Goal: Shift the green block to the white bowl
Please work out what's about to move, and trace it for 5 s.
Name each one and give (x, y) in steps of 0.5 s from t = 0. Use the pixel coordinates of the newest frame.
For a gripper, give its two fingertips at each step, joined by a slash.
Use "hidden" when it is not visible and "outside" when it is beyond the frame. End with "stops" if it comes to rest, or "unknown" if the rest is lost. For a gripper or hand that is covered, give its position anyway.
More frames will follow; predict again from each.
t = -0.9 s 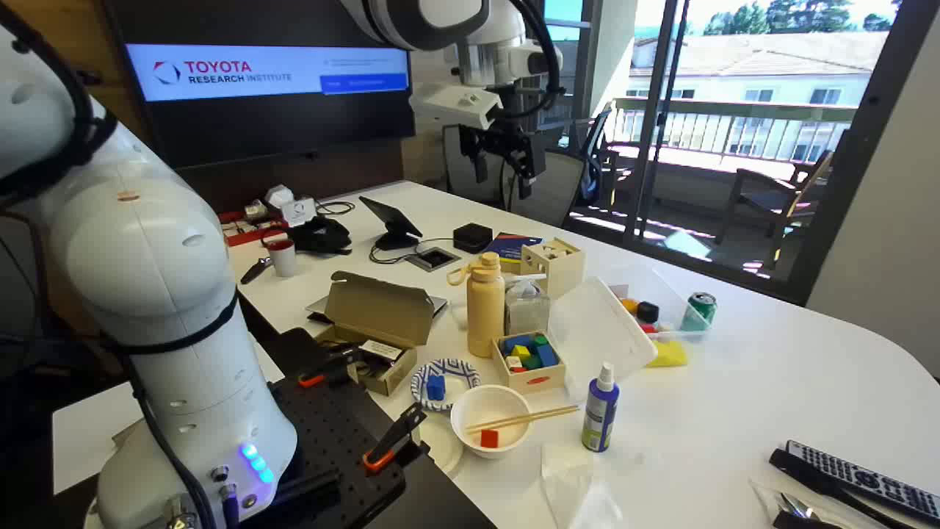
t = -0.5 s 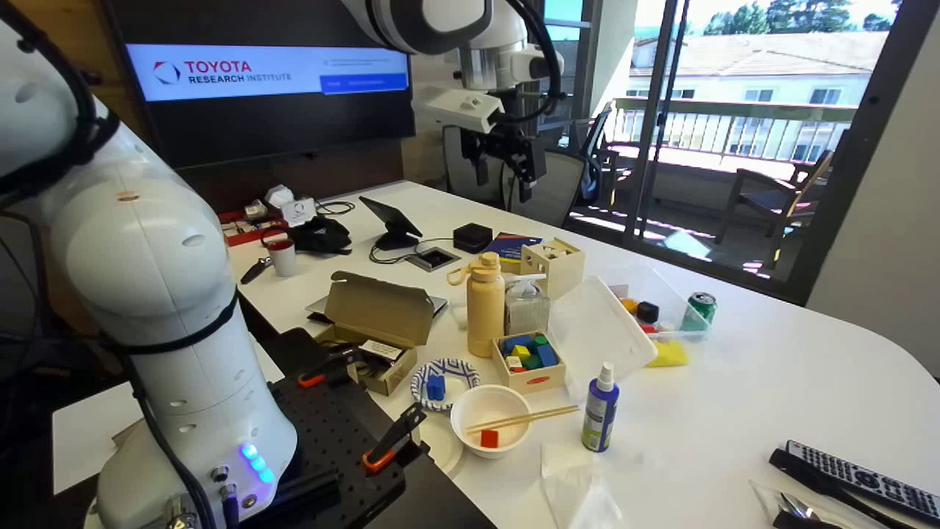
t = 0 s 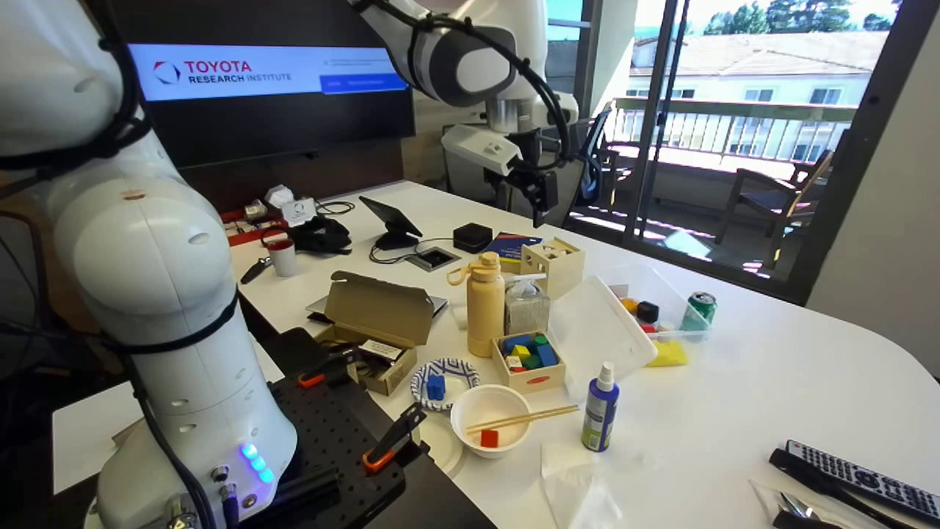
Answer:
gripper: (538, 223)/(503, 206) (540, 266)/(512, 249) (546, 303)/(522, 284) (548, 322)/(526, 302) (554, 331)/(531, 311) (551, 337)/(536, 322) (553, 341)/(536, 325) (548, 342)/(538, 332) (547, 343)/(537, 332) (544, 348)/(534, 338) (542, 350)/(535, 342)

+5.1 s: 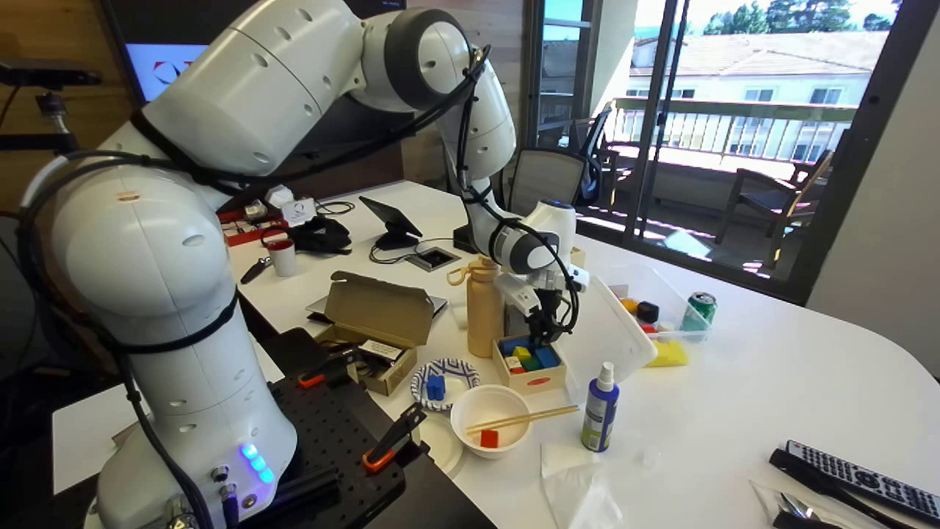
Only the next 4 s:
green cylindrical block: (539, 347) (537, 334) (524, 326) (497, 344) (495, 365) (495, 385) (494, 405) (495, 414) (495, 414)
gripper: (542, 350)/(535, 342) (542, 333)/(534, 326) (526, 323)/(519, 316) (489, 341)/(485, 333) (494, 362)/(493, 352) (494, 377)/(495, 366) (490, 410)/(492, 398) (494, 423)/(500, 394) (510, 399)/(511, 366)

